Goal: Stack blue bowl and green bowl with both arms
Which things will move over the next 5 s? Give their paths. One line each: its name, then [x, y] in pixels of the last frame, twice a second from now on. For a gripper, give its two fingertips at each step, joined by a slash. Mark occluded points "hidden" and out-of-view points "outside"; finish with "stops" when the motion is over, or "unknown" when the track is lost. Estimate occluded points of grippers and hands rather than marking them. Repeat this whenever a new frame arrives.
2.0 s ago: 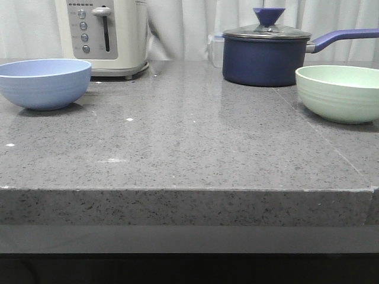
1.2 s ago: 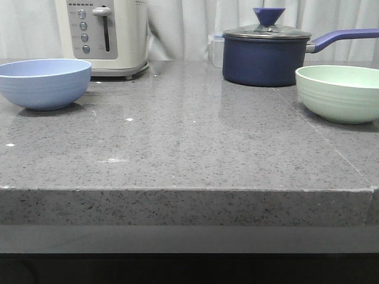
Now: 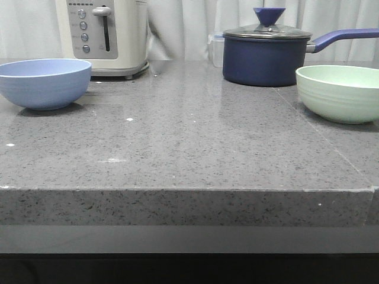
green bowl: [348, 94] [348, 94] [348, 94] [348, 94] [348, 94] [348, 94] [343, 94] [310, 77] [234, 61] [196, 88] [195, 92]
robot's right gripper: outside outside outside outside outside [374, 67]/outside outside [376, 62]/[378, 63] [248, 45]/[251, 46] [229, 66]/[231, 66] [221, 70]/[234, 71]

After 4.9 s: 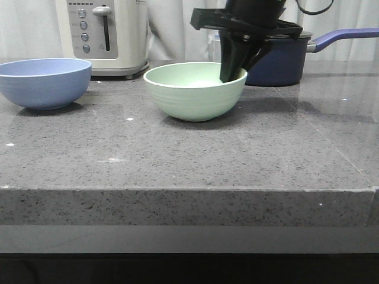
green bowl: [195, 92] [198, 92] stops
robot's left gripper: outside outside outside outside outside outside outside outside outside outside/[18, 61] outside/[16, 69]
robot's right gripper: [224, 70]/[231, 71] [223, 45]/[240, 48] [291, 4]/[312, 5] [279, 65]/[293, 66] [266, 76]/[266, 76] [259, 78]/[259, 78] stops

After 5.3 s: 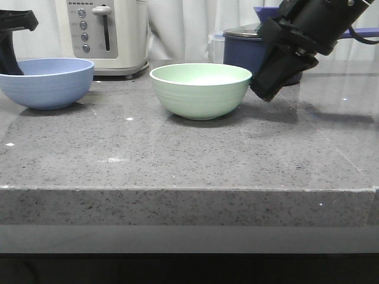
blue bowl: [46, 83] [96, 47] [147, 11] [170, 31] [193, 51] [198, 63] [198, 67] stops
robot's left gripper: [2, 70]/[11, 69] [22, 46]/[24, 46] outside [157, 30]/[158, 30] [160, 39]/[161, 39] [154, 43]/[170, 40] outside outside outside outside outside
robot's right gripper: [259, 78]/[259, 78] [259, 78]/[259, 78] [259, 78]/[259, 78] [259, 78]/[259, 78] [259, 78]/[259, 78] [259, 78]/[259, 78] [259, 78]/[259, 78] [259, 78]/[259, 78] [259, 80]/[259, 80] outside outside

